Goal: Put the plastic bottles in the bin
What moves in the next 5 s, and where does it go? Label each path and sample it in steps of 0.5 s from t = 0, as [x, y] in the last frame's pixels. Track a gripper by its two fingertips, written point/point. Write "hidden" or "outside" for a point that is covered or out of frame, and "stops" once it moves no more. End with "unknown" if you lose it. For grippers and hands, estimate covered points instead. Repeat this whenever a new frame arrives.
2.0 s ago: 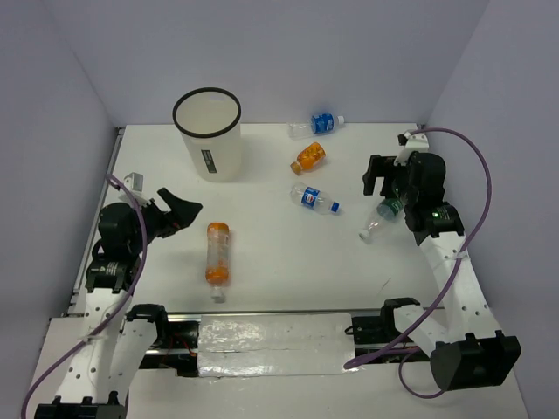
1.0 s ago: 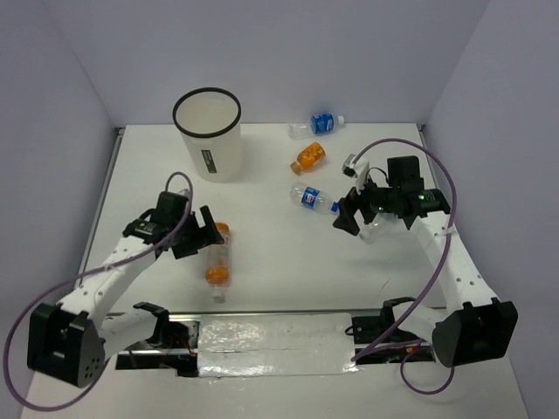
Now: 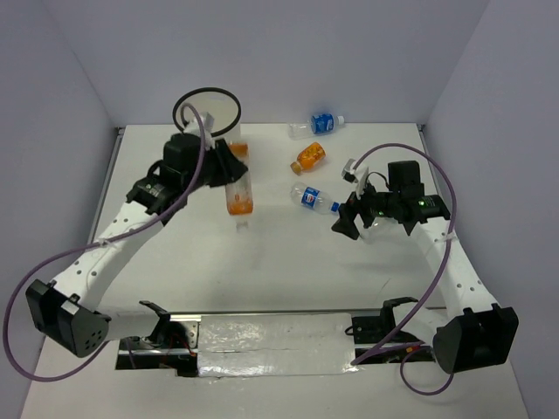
tall clear bottle with orange label: [238, 183] [197, 59] [208, 119] [219, 140] [219, 141] [219, 141] [219, 141] hidden [219, 141] stops
small clear bottle with blue cap: [314, 199] [314, 199] [314, 199] [314, 199] [313, 196] [300, 180] [258, 138] [198, 103] [203, 136] hidden hidden
robot's left gripper: [232, 169]/[245, 167] [183, 47]/[198, 41] [174, 72]/[205, 63] [172, 75]/[204, 66] [161, 161]/[190, 153] [173, 223]/[194, 211] [190, 242]/[204, 226] [191, 246]/[203, 230] [191, 246]/[203, 229] [200, 239]/[213, 225] [207, 239]/[221, 226]
robot's right gripper: [332, 227]/[346, 204] [330, 223]/[343, 199] [329, 216]/[344, 192] [319, 210]/[331, 188] [307, 207]/[319, 186] [308, 208]/[316, 194] [241, 122]/[252, 101] [188, 112]/[204, 96] [190, 108]/[213, 86] [303, 165]/[304, 131] [396, 247]/[391, 218]

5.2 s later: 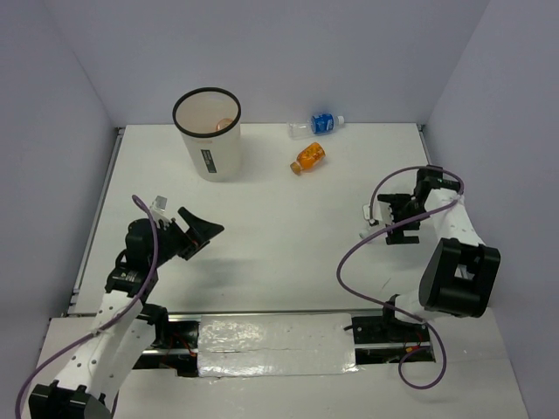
clear bottle with green label: [386, 212] [382, 212] [369, 202] [298, 156] [222, 111] [203, 92] [208, 85] [211, 87] [212, 93] [211, 102] [210, 111]
white bin with black rim: [210, 134] [210, 134] [210, 134] [210, 134] [207, 132] [204, 128] [204, 127] [204, 127] [205, 130] [203, 138] [203, 147]
robot's left gripper: [208, 239]/[222, 226] [207, 242]/[220, 230] [205, 245]/[218, 232] [202, 244]/[215, 232] [199, 238]/[214, 226] stops
robot's right gripper: [397, 241]/[391, 212] [384, 231]/[377, 204] [374, 224]/[365, 204] [292, 180]/[291, 158] [197, 112]/[208, 93] [188, 93]/[204, 79] [193, 55]/[215, 44] [199, 86]/[218, 77] [200, 92]/[218, 80] [195, 104]/[209, 89] [196, 112]/[209, 100]

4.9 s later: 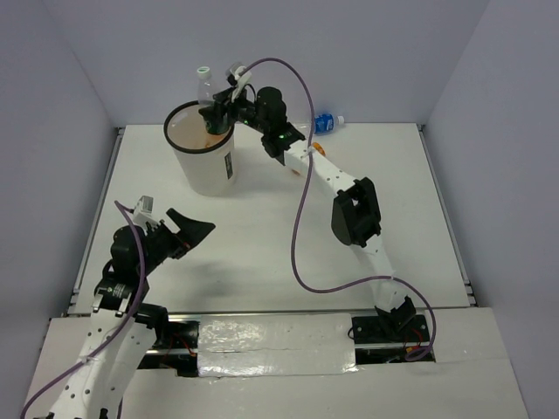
clear bottle with green label: [213, 108] [200, 118] [208, 134] [214, 134] stops
small orange bottle: [309, 158] [309, 158] [309, 158] [309, 158] [309, 158] [309, 158] [307, 159] [299, 152] [247, 97] [176, 124] [183, 129]
robot's left gripper: [198, 235]/[213, 224] [198, 233]/[213, 222] [203, 224]/[219, 214] [281, 184]/[303, 187] [298, 165]/[321, 173] [296, 148]/[318, 159] [298, 156]/[314, 166] [293, 157]/[308, 165] [218, 93]/[237, 96] [170, 133]/[185, 124] [165, 127]/[186, 115]
robot's right gripper: [198, 111]/[211, 97] [182, 115]/[198, 103] [187, 112]/[208, 93] [328, 92]/[347, 75] [372, 177]/[389, 170] [370, 193]/[385, 185] [368, 197]/[381, 190] [367, 198]/[380, 191] [350, 202]/[364, 193] [328, 196]/[343, 184] [320, 185]/[336, 177]

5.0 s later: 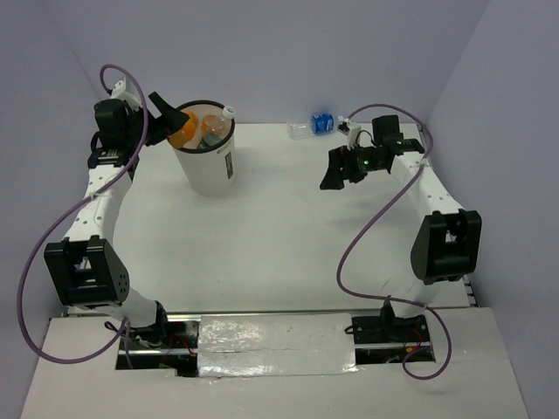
clear bottle with green label: [215, 134] [216, 145] [216, 148] [216, 148] [216, 148] [216, 148] [216, 148] [216, 148] [215, 149] [215, 153] [214, 155]
blue-label bottle with white cap: [315, 126] [315, 126] [315, 126] [315, 126] [317, 128] [319, 130] [304, 89] [216, 79] [192, 110] [188, 139] [187, 137]
robot's left gripper: [165, 127]/[186, 115] [155, 117]/[178, 106] [141, 171]/[165, 158] [146, 193]/[167, 175] [145, 196]/[165, 177] [150, 194]/[168, 176] [157, 193]/[176, 180] [153, 202]/[175, 192] [151, 211]/[173, 200] [151, 212]/[173, 201] [158, 203]/[179, 194]
robot's right gripper: [320, 187]/[337, 178] [308, 139]/[329, 144] [308, 117]/[325, 131] [312, 118]/[323, 136] [316, 110]/[322, 130] [320, 120]/[324, 132] [300, 79]/[309, 78] [199, 75]/[209, 62] [185, 97]/[199, 86] [183, 106]/[205, 89] [248, 91]/[270, 70]

